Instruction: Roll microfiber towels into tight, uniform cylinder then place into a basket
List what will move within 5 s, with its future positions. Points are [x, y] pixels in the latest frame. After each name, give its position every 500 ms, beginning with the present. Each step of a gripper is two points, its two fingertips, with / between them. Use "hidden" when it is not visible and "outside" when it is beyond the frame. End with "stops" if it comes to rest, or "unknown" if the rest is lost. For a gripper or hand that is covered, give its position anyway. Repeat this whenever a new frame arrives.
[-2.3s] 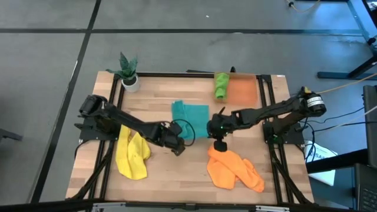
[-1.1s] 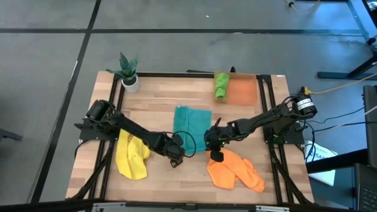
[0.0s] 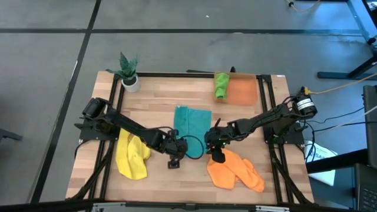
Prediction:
teal microfiber towel: [192, 132] [192, 132] [192, 132] [192, 132] [192, 132] [192, 132] [192, 132] [190, 133] [188, 135] [186, 136] [185, 136]
robot's left gripper: [181, 150]/[182, 153] [183, 150]/[183, 153] [182, 153]/[181, 157] [181, 153]/[181, 157] [180, 147]/[181, 151] [180, 150]/[180, 151] [175, 150]/[175, 150] [168, 149]/[168, 149] [162, 149]/[162, 149] [159, 152]/[159, 152] [153, 156]/[157, 157]

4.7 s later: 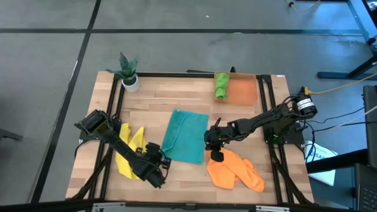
robot's left gripper: [158, 152]/[160, 153] [154, 155]/[158, 156] [153, 145]/[157, 147] [159, 150]/[161, 155] [161, 149]/[163, 153] stops
robot's right gripper: [206, 150]/[206, 149] [198, 144]/[198, 143] [189, 119]/[190, 118] [183, 122]/[184, 119] [185, 113]/[188, 111] [185, 114]/[188, 112] [183, 116]/[186, 115] [179, 112]/[179, 112] [170, 104]/[170, 104] [167, 103]/[167, 102] [166, 104]/[169, 102]

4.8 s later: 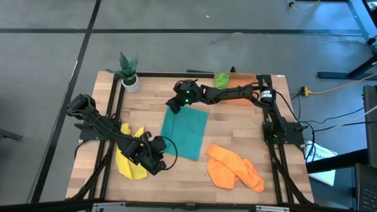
robot's left gripper: [161, 148]/[163, 152] [159, 148]/[161, 153] [159, 151]/[160, 155] [160, 143]/[161, 147] [163, 144]/[164, 148] [165, 145]/[165, 145] [165, 144]/[165, 144] [158, 142]/[158, 142] [157, 142]/[157, 142] [157, 143]/[157, 143] [150, 137]/[150, 137]
robot's right gripper: [166, 104]/[168, 102] [168, 107]/[170, 106] [180, 106]/[182, 102] [181, 119]/[183, 114] [181, 120]/[183, 115] [181, 120]/[183, 116] [188, 123]/[189, 118] [196, 137]/[195, 131] [191, 143]/[189, 137] stops

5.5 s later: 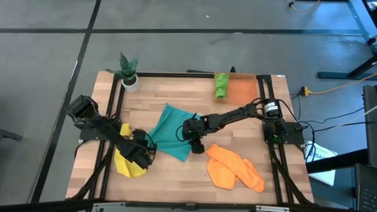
robot's left gripper: [145, 142]/[145, 142] [142, 144]/[144, 144] [136, 137]/[138, 138] [142, 141]/[144, 143] [143, 142]/[145, 144] [144, 143]/[145, 146] [144, 142]/[144, 145] [145, 143]/[146, 147] [145, 144]/[146, 147] [146, 143]/[147, 146] [149, 146]/[149, 149]
robot's right gripper: [191, 145]/[190, 139] [191, 144]/[190, 139] [191, 143]/[190, 139] [195, 145]/[194, 141] [197, 153]/[196, 149] [199, 161]/[197, 154] [199, 171]/[196, 163] [198, 169]/[195, 161] [200, 169]/[197, 162] [199, 164]/[199, 164] [198, 163]/[198, 163]

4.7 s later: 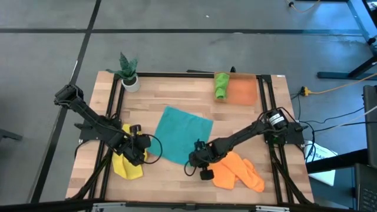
teal microfiber towel: [180, 137] [181, 135] [181, 135] [181, 135] [181, 135] [182, 135] [182, 134] [184, 130] [185, 127] [186, 122] [186, 120]
robot's left gripper: [147, 143]/[147, 146] [151, 148]/[150, 152] [149, 151]/[148, 154] [149, 151]/[148, 153] [150, 151]/[150, 152] [149, 153]/[149, 153] [150, 152]/[150, 152] [153, 144]/[153, 144] [154, 130]/[154, 130] [159, 117]/[159, 117] [159, 111]/[159, 111]
robot's right gripper: [199, 164]/[198, 163] [200, 161]/[200, 161] [199, 159]/[199, 159] [199, 159]/[199, 159] [198, 159]/[198, 159] [201, 158]/[201, 158] [204, 157]/[204, 157] [203, 146]/[203, 146] [206, 132]/[206, 132] [210, 118]/[210, 118] [210, 113]/[210, 113]

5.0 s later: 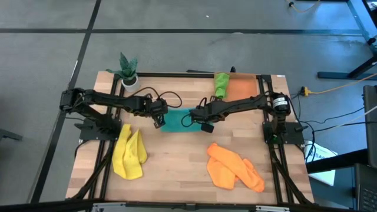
teal microfiber towel: [186, 120] [187, 120] [187, 120] [186, 120] [185, 121] [184, 122] [183, 125] [182, 126] [180, 126] [179, 129] [179, 130]
robot's left gripper: [159, 111]/[159, 111] [161, 111]/[161, 111] [161, 108]/[163, 111] [168, 114]/[169, 117] [167, 118]/[167, 120] [165, 127]/[165, 130] [167, 141]/[167, 144] [173, 143]/[173, 145] [163, 134]/[163, 137] [160, 143]/[161, 146] [165, 151]/[165, 153]
robot's right gripper: [210, 113]/[210, 113] [210, 114]/[210, 113] [209, 116]/[210, 111] [193, 129]/[195, 124] [203, 132]/[205, 127] [205, 124]/[207, 120] [198, 116]/[200, 111] [196, 113]/[197, 108] [185, 134]/[186, 128] [185, 131]/[186, 126] [186, 124]/[187, 119]

